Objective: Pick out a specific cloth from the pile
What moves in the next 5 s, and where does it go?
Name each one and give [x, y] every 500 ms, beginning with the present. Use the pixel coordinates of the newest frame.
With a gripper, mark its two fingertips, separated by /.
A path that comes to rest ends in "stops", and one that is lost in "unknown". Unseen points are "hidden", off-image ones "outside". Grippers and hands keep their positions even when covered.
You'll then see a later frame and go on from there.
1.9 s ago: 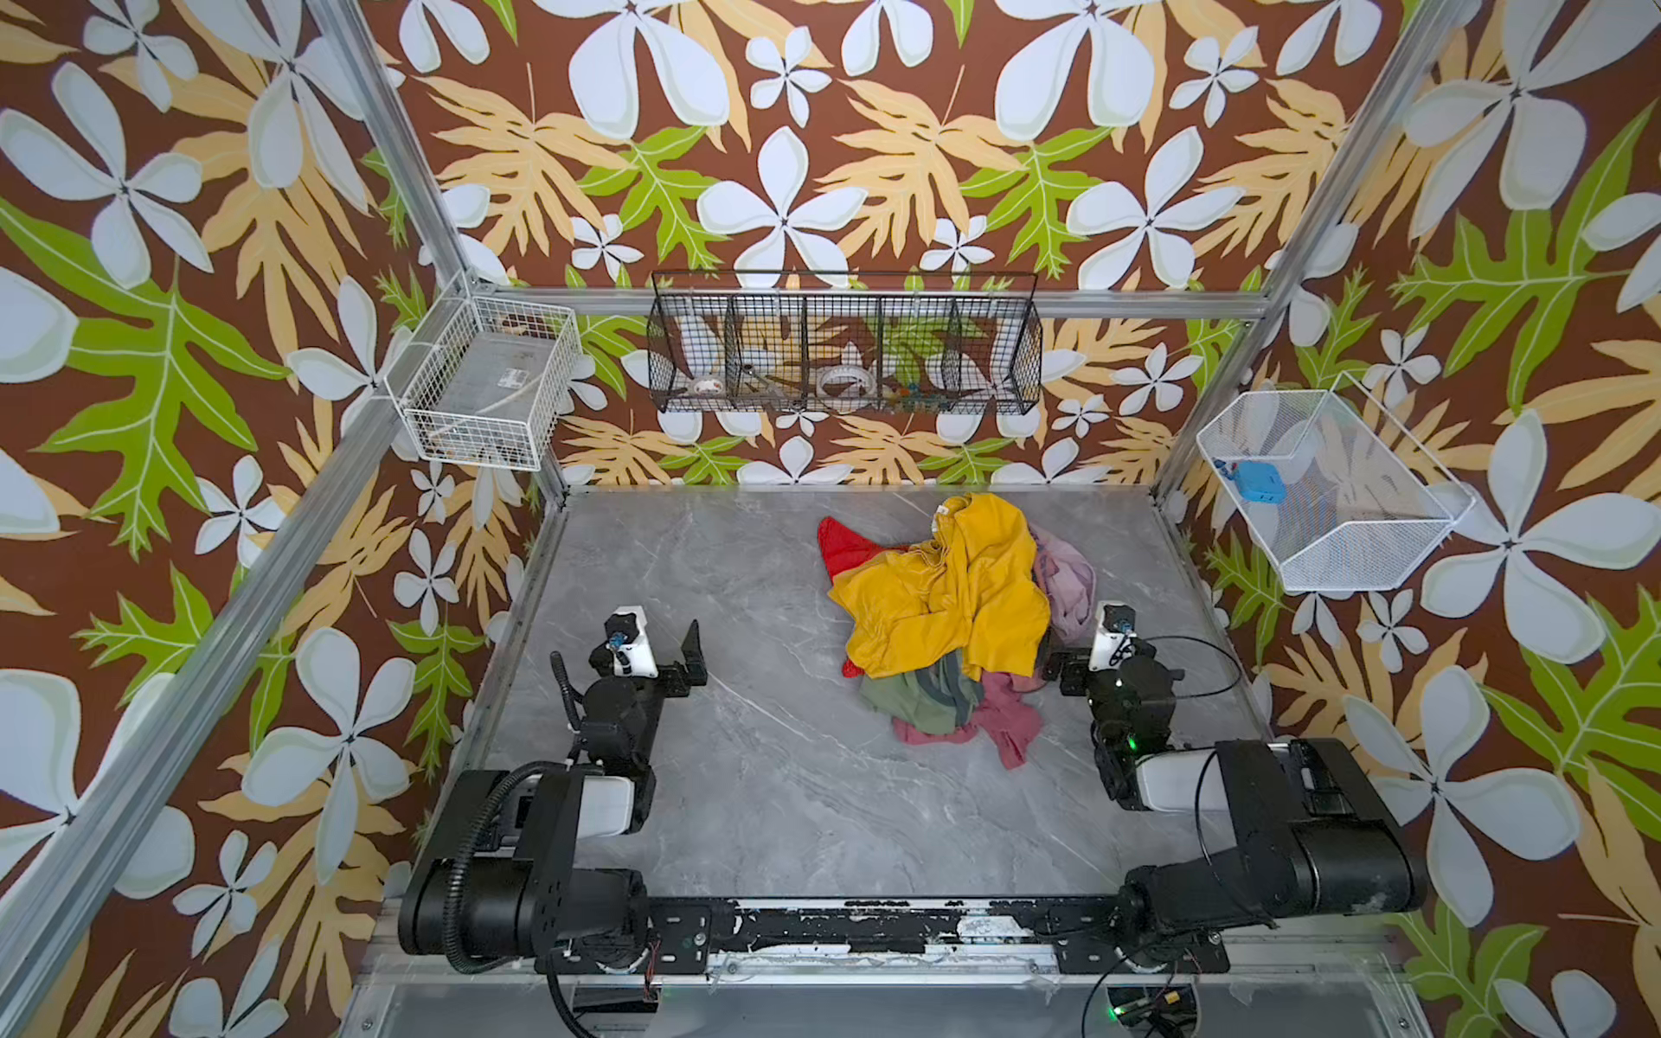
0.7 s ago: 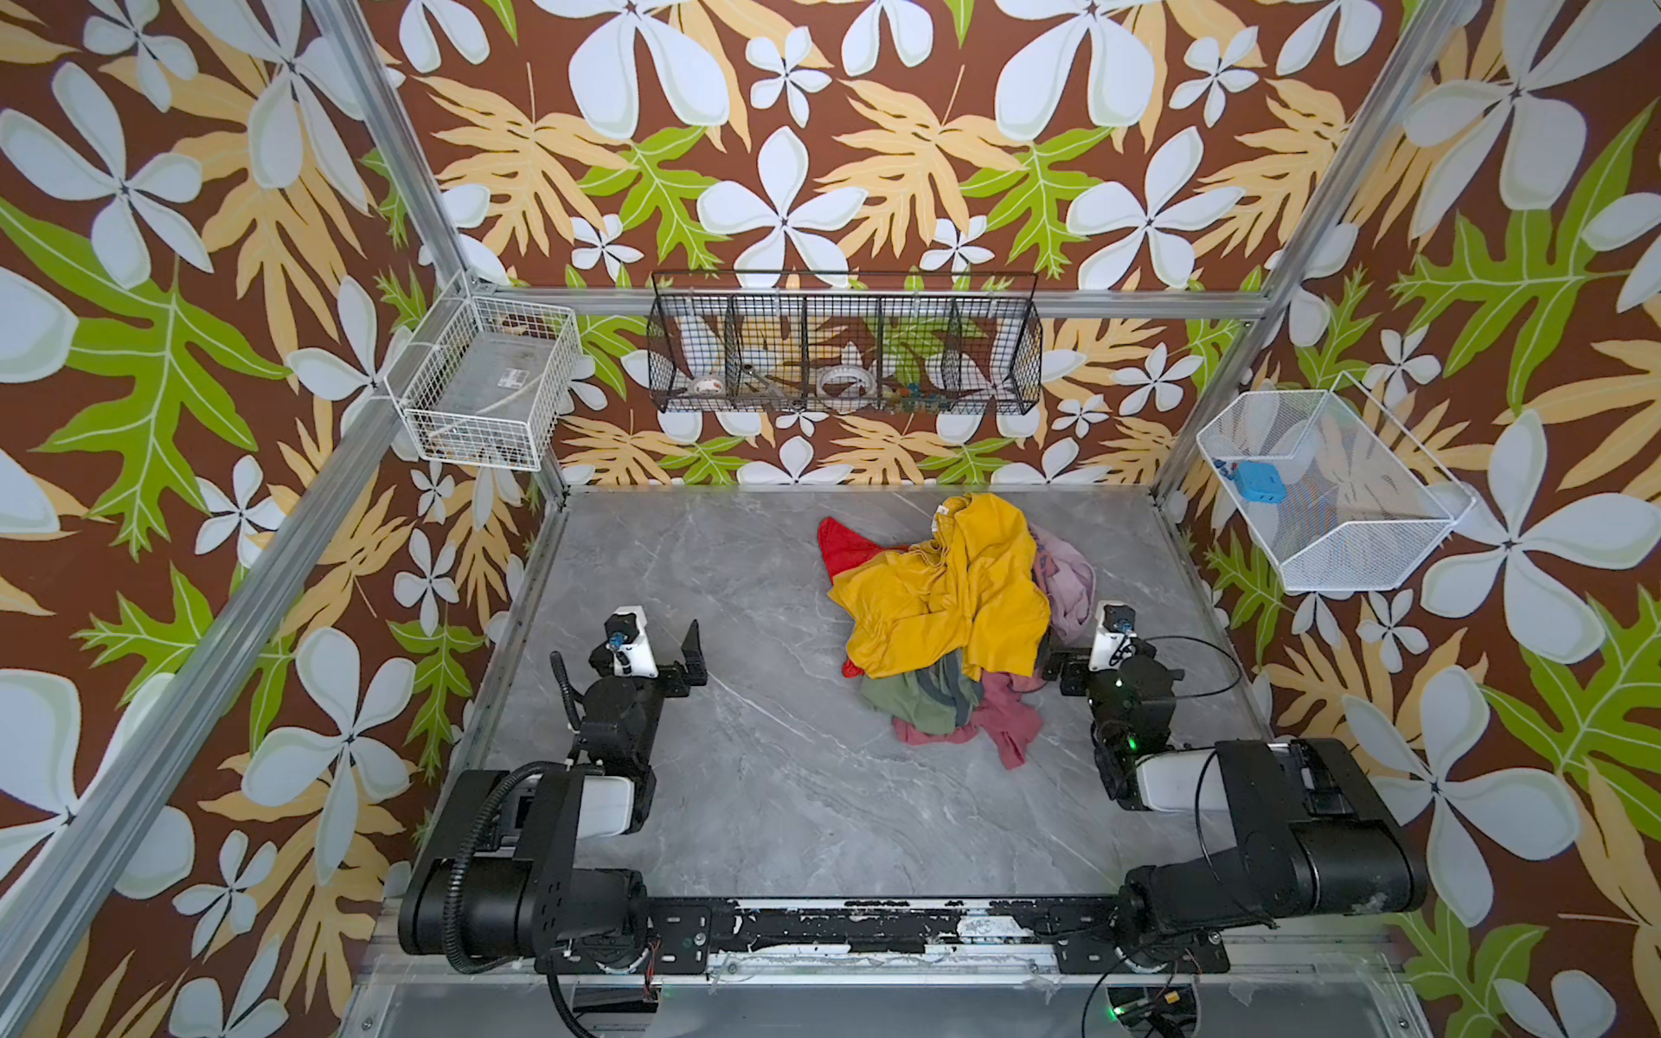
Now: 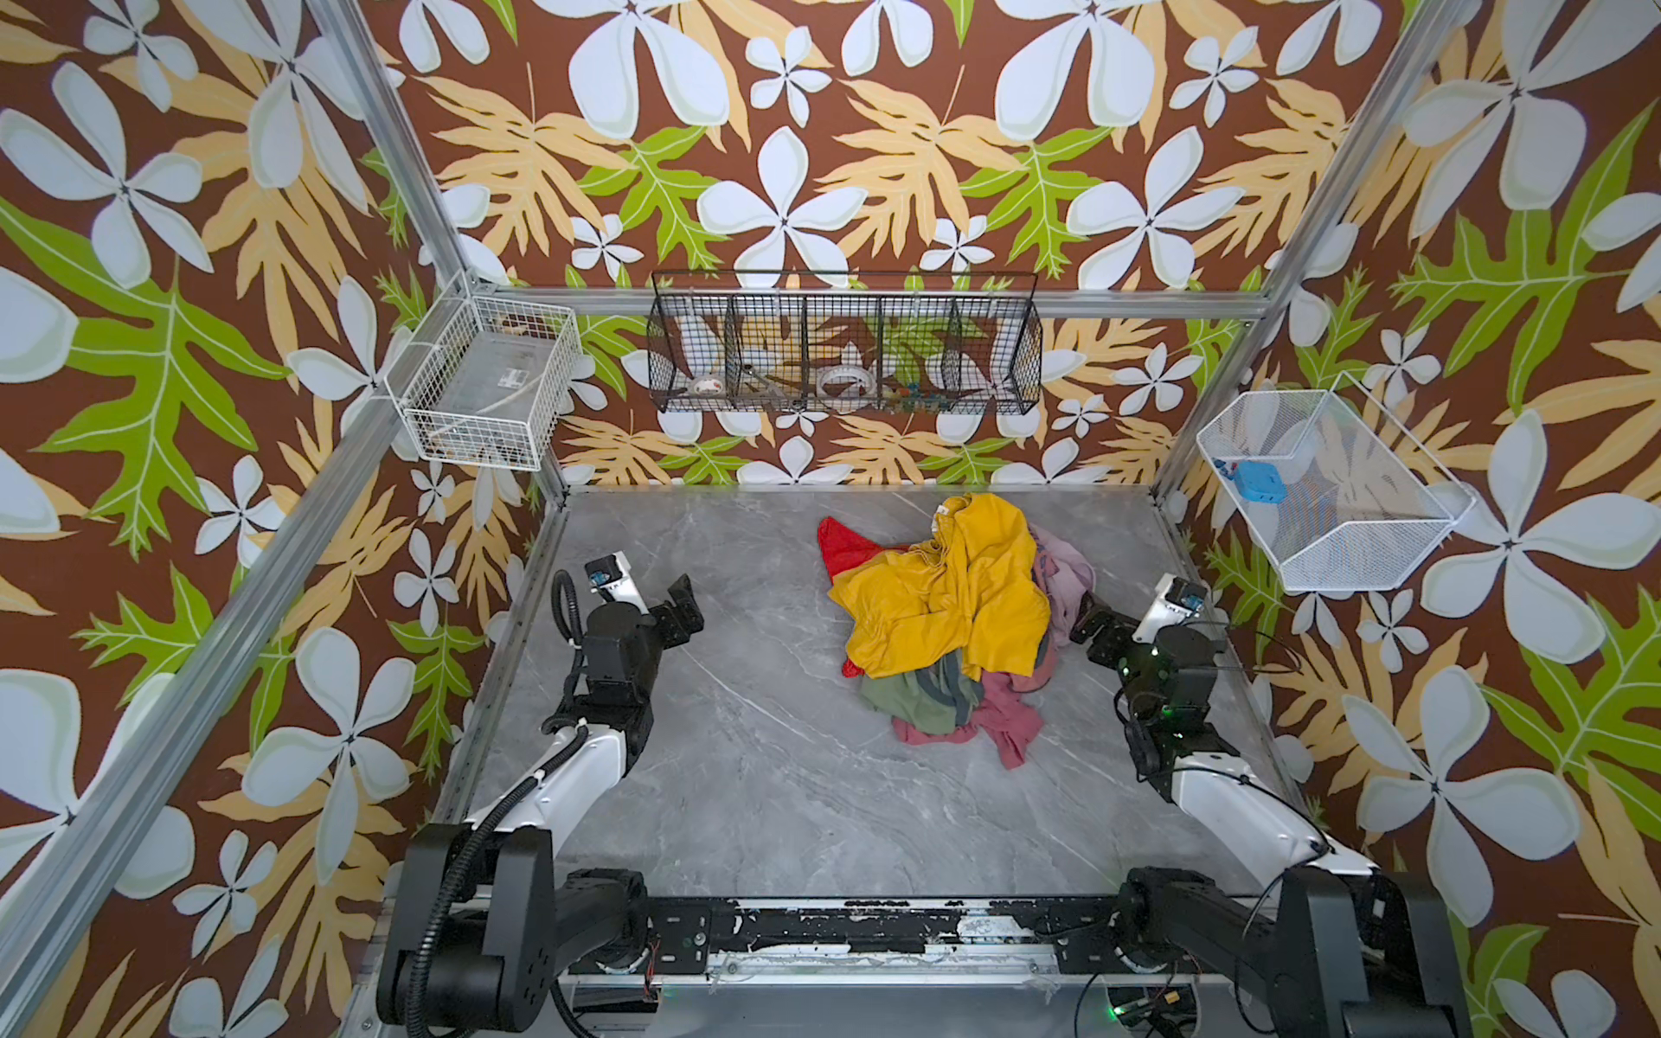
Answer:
dusty pink cloth: [981, 711] [981, 711] [981, 711] [981, 709] [983, 689] [989, 675] [997, 638] [984, 577] [902, 558] [846, 565] [841, 568]
robot's left gripper: [631, 596]/[687, 579] [665, 593]/[717, 576] [672, 592]/[724, 577] [667, 607]/[719, 592] [681, 627]/[734, 613] [692, 632]/[745, 619] [695, 635]/[749, 622] [692, 631]/[747, 618] [734, 620]/[786, 619] [769, 625]/[820, 633] [807, 610]/[856, 618]
robot's right gripper: [1086, 595]/[1145, 618] [1017, 683]/[1044, 701] [991, 709]/[1020, 728] [1002, 706]/[1004, 707] [1006, 665]/[1008, 666] [1014, 628]/[1016, 629] [1024, 581]/[1026, 581] [1017, 517]/[1019, 517] [929, 496]/[930, 495] [855, 507]/[856, 506] [851, 510]/[852, 509]

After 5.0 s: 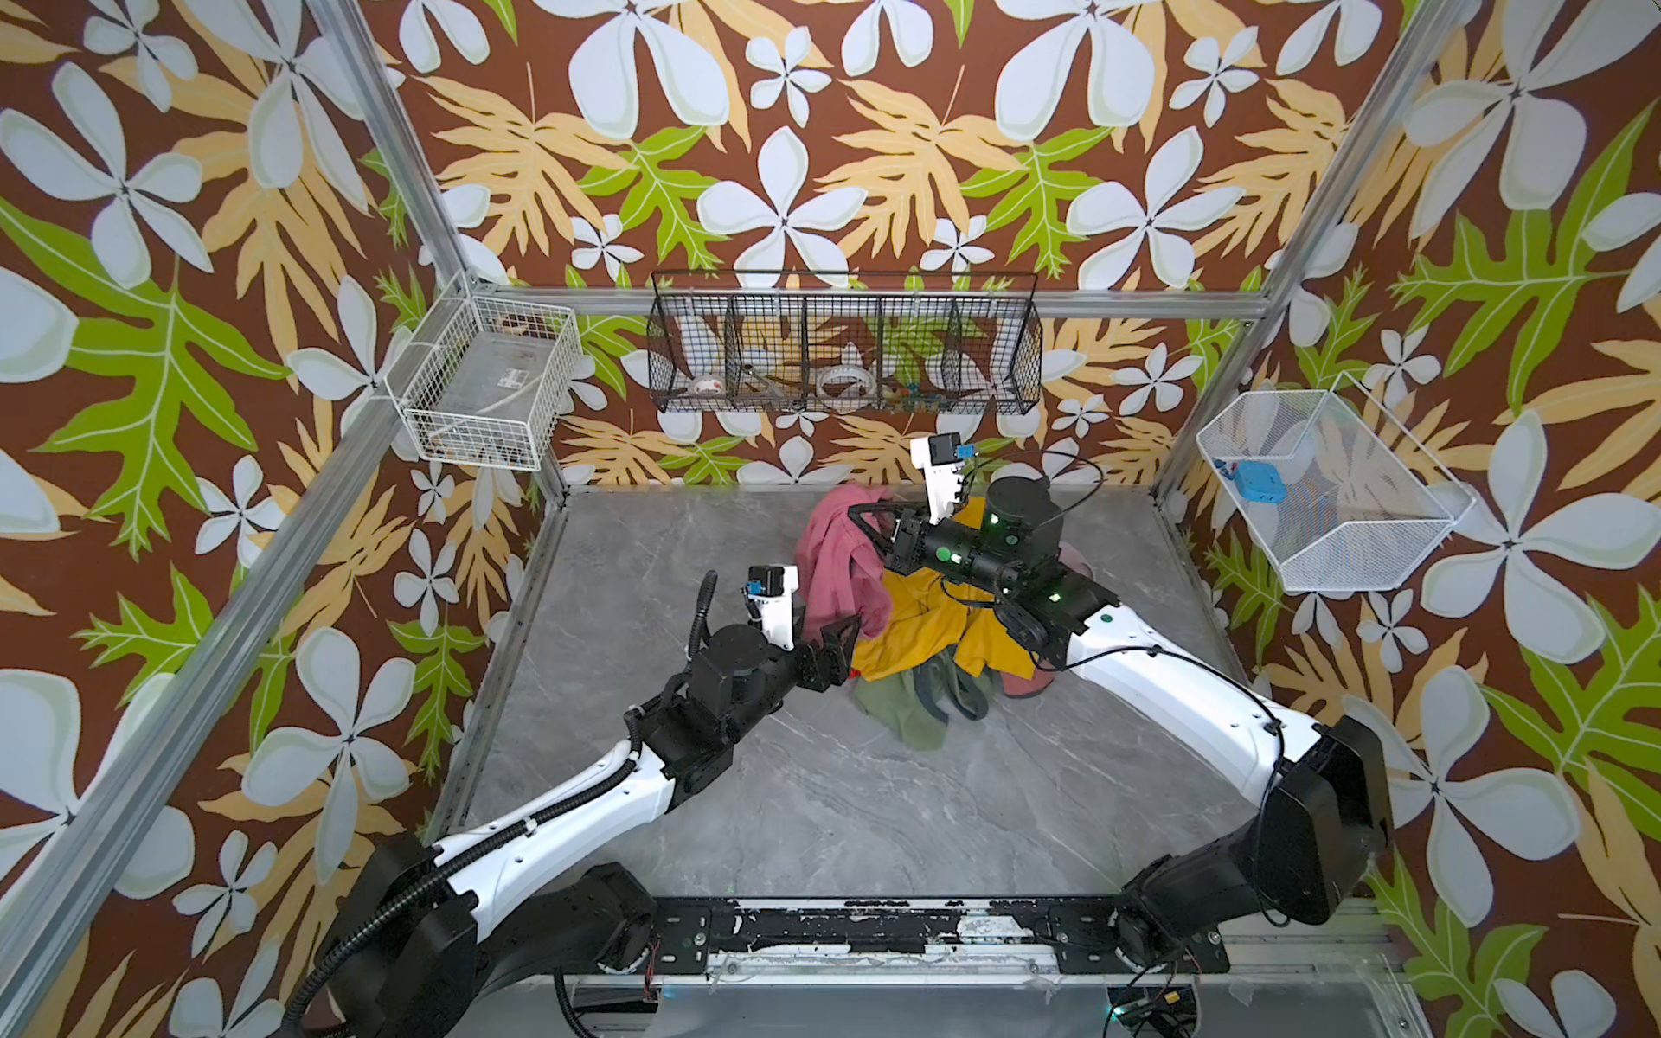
dusty pink cloth: [841, 568] [841, 571] [820, 580] [744, 651] [706, 619] [706, 629] stops
robot's left gripper: [809, 609]/[858, 618] [816, 589]/[863, 589] [810, 589]/[814, 589] [720, 559]/[723, 558] [677, 506]/[681, 504] [677, 524]/[680, 523] [722, 588]/[725, 587] [700, 562]/[702, 561] [662, 603]/[665, 601] [647, 663]/[671, 645] [610, 656]/[664, 620]
robot's right gripper: [850, 510]/[852, 510] [845, 512]/[847, 511] [847, 509]/[851, 508] [806, 522]/[846, 515] [865, 526]/[912, 515] [885, 529]/[938, 514] stops

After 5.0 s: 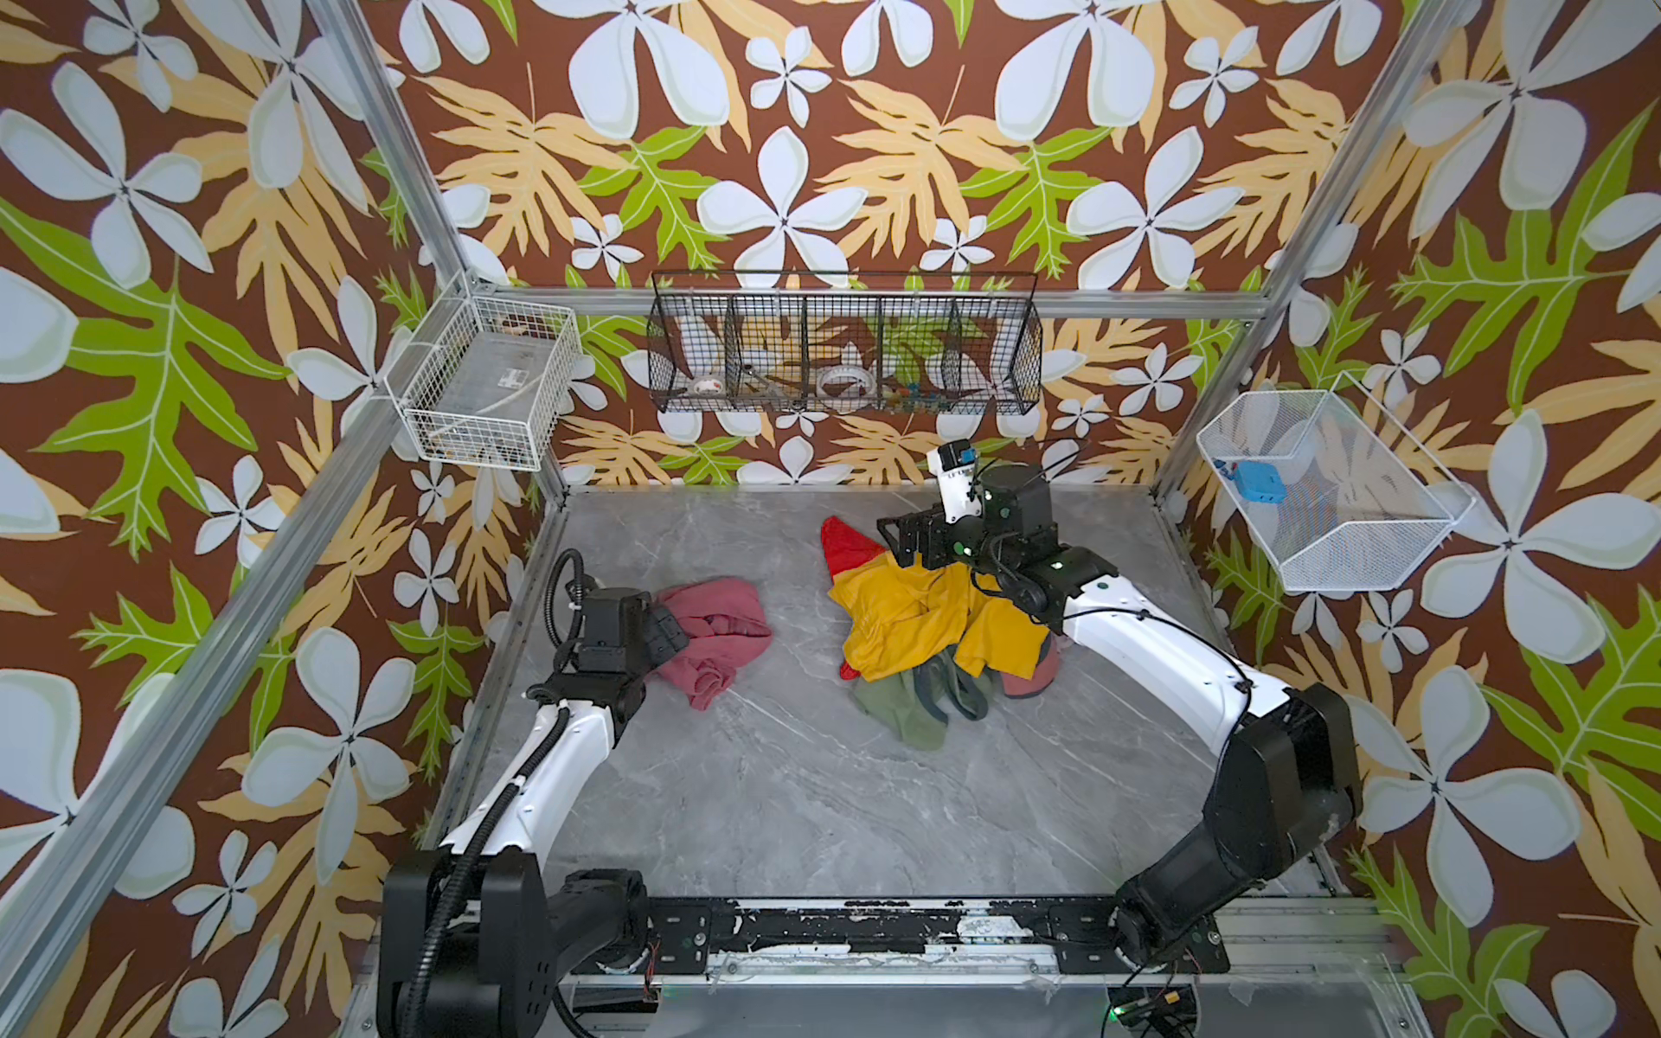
dusty pink cloth: [706, 636] [709, 636] [709, 631] [706, 594] stops
robot's left gripper: [614, 653]/[668, 619] [660, 644]/[717, 626] [672, 644]/[715, 630] [671, 607]/[713, 592] [657, 619]/[712, 597] [644, 610]/[702, 585] [637, 616]/[698, 590] [628, 633]/[687, 601] [620, 643]/[679, 609] [589, 669]/[655, 640] [601, 648]/[668, 633]
robot's right gripper: [878, 524]/[930, 510] [882, 535]/[934, 519] [897, 540]/[951, 525] [915, 542]/[973, 529] [998, 542]/[1066, 532] [1039, 591]/[1110, 588] [1060, 624]/[1133, 628] [1077, 633]/[1147, 641] [1057, 638]/[1120, 641] stops

